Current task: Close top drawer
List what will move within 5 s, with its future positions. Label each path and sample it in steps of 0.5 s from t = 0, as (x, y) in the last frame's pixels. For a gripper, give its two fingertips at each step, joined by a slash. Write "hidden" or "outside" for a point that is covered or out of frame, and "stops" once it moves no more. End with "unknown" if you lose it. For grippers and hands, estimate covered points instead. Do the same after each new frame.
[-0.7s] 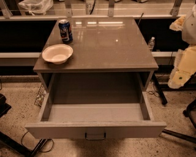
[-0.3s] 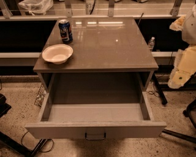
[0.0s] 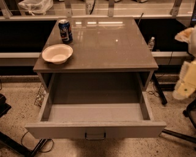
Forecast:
grey top drawer with black handle: (96, 105) (96, 105) (96, 105) (96, 105) (96, 105) (96, 105) (96, 105) (96, 105) (96, 105) (96, 101) (96, 96)
white robot gripper with yellow fingers: (175, 38)/(176, 97) (186, 62)/(183, 121) (193, 86)/(186, 144) (192, 96)/(187, 154) (182, 112)/(178, 156) (167, 131)/(165, 154) (153, 149)/(152, 152) (145, 140)/(144, 144) (138, 132)/(137, 135) (133, 126)/(132, 129) (128, 120)/(128, 122)

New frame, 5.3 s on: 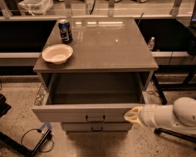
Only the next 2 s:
grey top drawer with black handle: (96, 93) (96, 87) (96, 82) stops
white robot gripper with yellow fingers: (125, 115)/(124, 117) (120, 106)/(120, 109) (115, 98)/(115, 101) (115, 97)/(114, 100) (114, 96)/(113, 98)

